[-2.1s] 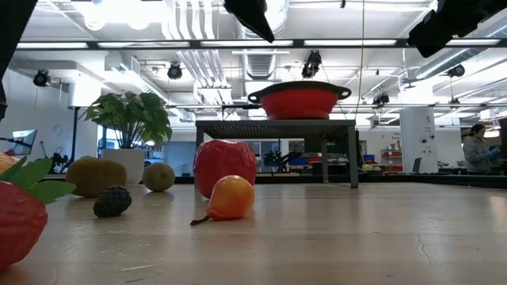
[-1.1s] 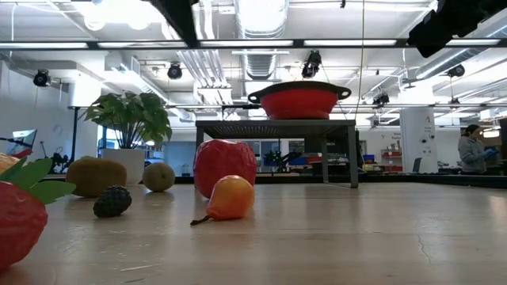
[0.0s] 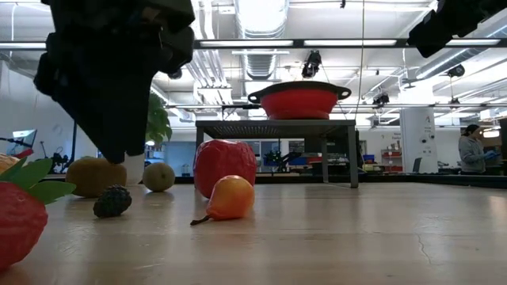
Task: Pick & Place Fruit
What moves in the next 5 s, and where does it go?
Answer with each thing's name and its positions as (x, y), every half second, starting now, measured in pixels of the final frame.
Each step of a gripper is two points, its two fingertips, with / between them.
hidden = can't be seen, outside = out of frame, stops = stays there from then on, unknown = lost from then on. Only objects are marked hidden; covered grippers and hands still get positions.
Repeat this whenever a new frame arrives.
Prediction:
dark blackberry: (113, 202) (113, 202) (110, 201) (115, 201) (190, 86) (232, 38) (253, 36) (266, 49) (274, 70) hidden hidden
robot's left gripper: (116, 159)/(134, 152) (106, 195)/(124, 191) (105, 208)/(121, 205) (115, 203)/(122, 201) (190, 96)/(197, 88) (257, 23)/(262, 16) (265, 36)/(269, 31) (278, 48)/(282, 45) (276, 74)/(280, 72) (271, 82)/(275, 81) (270, 84)/(275, 82)

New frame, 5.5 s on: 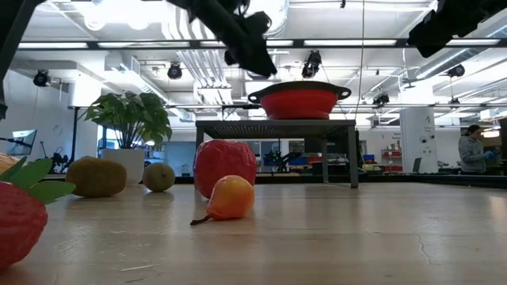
small orange pear: (230, 199) (230, 199) (230, 199) (230, 199) (230, 199) (230, 199) (230, 199) (228, 199) (258, 150) (295, 88) (331, 31)
robot's left gripper: (266, 74)/(272, 72) (262, 51)/(264, 43) (251, 25)/(248, 8) (259, 54)/(257, 31) (252, 128)/(251, 122) (243, 165)/(240, 164) (230, 182)/(225, 186) (237, 214)/(231, 225) (237, 211)/(233, 217) (297, 104)/(297, 103) (337, 39)/(342, 38)

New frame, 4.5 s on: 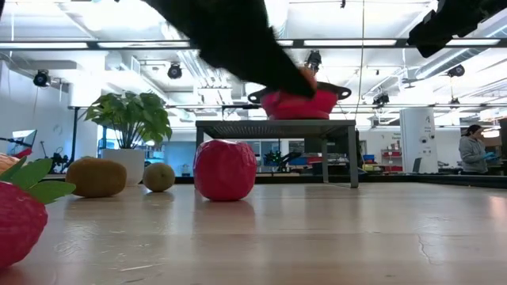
small orange pear: (298, 84) (334, 27) (320, 20) (293, 50) (287, 66) hidden hidden hidden hidden hidden hidden
robot's left gripper: (303, 98)/(303, 96) (337, 35)/(341, 34) (317, 22)/(323, 22) (290, 50)/(296, 50) (283, 68)/(288, 69) (276, 90)/(282, 91) (276, 87)/(284, 90) (281, 42)/(288, 43) (274, 2)/outside outside outside

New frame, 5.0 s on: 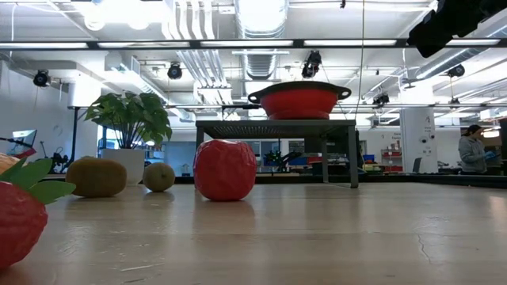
red strawberry with green leaves: (11, 217) (11, 217) (11, 217) (9, 217) (6, 217) (117, 145) (280, 31) (299, 41) (282, 64) (282, 82) hidden
robot's left gripper: outside (127, 34)/outside (85, 125)/outside (66, 222)/outside (52, 243)/outside (153, 161)/(104, 174) (282, 34)/(280, 47) (296, 39)/(301, 45) (274, 69)/(281, 70) (274, 84)/(280, 85) (273, 88)/(280, 91)

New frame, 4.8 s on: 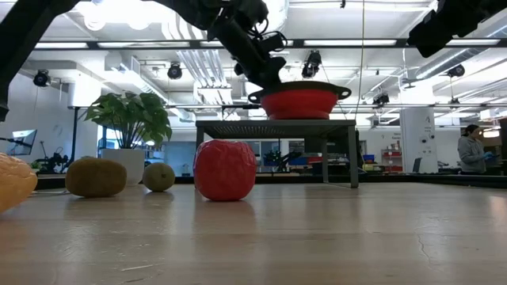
robot's left gripper: (273, 90)/(279, 91) (270, 65)/(278, 67) (250, 14)/(252, 9) (223, 10)/outside (224, 56)/(220, 44) (221, 96)/(217, 89) (217, 108)/(211, 102) (238, 92)/(241, 77) (239, 117)/(241, 110) (229, 142)/(227, 142) (226, 165)/(224, 171)
robot's right gripper: (409, 42)/(409, 42) (409, 42)/(409, 42) (409, 42)/(409, 42) (409, 42)/(409, 42) (409, 42)/(409, 42) (409, 42)/(409, 42) (409, 42)/(409, 42) (409, 42)/(409, 42) (405, 40)/(405, 40) (403, 45)/(403, 45) (396, 59)/(396, 59)

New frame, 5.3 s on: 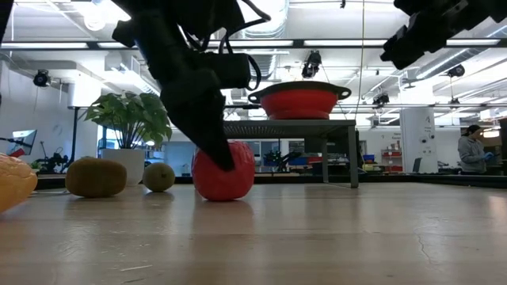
red apple: (223, 170) (267, 131) (298, 86) (312, 47) (325, 8) (326, 0) stops
robot's left gripper: (224, 166)/(225, 170) (253, 145)/(266, 135) (299, 74)/(319, 34) (312, 34)/outside (317, 17)/outside (319, 8)/outside (318, 7)/outside (317, 10)/outside (316, 12)/outside (313, 15)/outside (316, 12)/outside
robot's right gripper: (383, 59)/(383, 59) (385, 38)/(385, 38) (387, 11)/(377, 12) outside outside outside outside outside outside outside outside

